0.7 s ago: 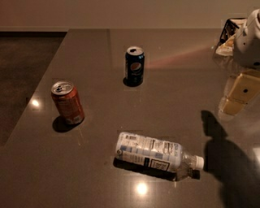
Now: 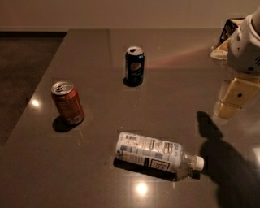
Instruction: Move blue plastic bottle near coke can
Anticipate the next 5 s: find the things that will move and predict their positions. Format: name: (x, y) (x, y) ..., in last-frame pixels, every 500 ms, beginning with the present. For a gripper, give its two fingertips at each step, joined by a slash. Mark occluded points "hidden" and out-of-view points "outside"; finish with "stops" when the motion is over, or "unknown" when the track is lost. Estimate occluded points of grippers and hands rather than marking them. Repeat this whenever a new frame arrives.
blue-labelled plastic bottle: (156, 154) (156, 154) (156, 154) (156, 154) (156, 154) (154, 150) (149, 146) (142, 138) (130, 121) (125, 116) (125, 114)
robot gripper: (218, 121)/(212, 56) (206, 134)/(199, 68) (195, 151)/(187, 81) (186, 168)/(176, 94) (179, 183)/(169, 108) (168, 173)/(164, 128) (161, 165)/(158, 131) (154, 154)/(151, 123) (143, 136)/(140, 109) (137, 130)/(135, 105) (136, 127)/(134, 103)

